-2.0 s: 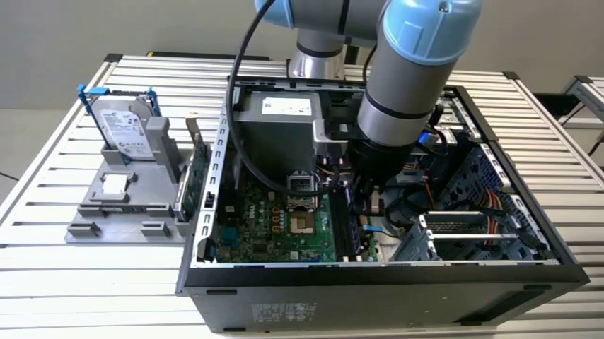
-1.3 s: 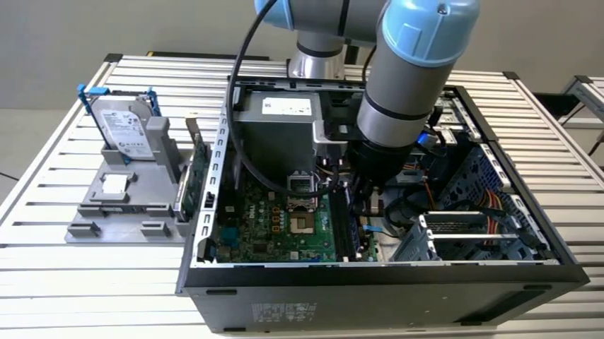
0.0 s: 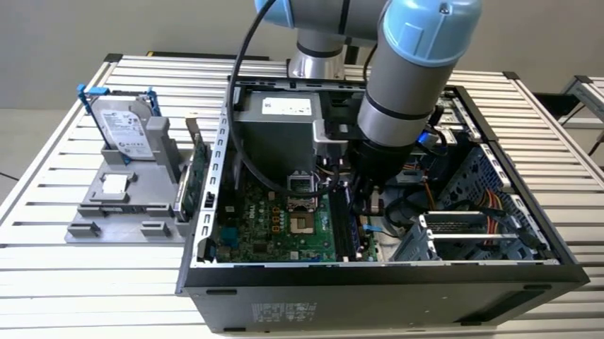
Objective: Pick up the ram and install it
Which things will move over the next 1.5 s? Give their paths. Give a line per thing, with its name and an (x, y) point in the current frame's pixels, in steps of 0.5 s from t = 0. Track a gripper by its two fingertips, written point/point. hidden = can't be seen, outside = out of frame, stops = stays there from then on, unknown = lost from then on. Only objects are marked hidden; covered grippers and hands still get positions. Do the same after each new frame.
gripper: (355, 211)/(355, 211) (357, 204)/(357, 204) (359, 198)/(359, 198) (361, 191)/(361, 191)

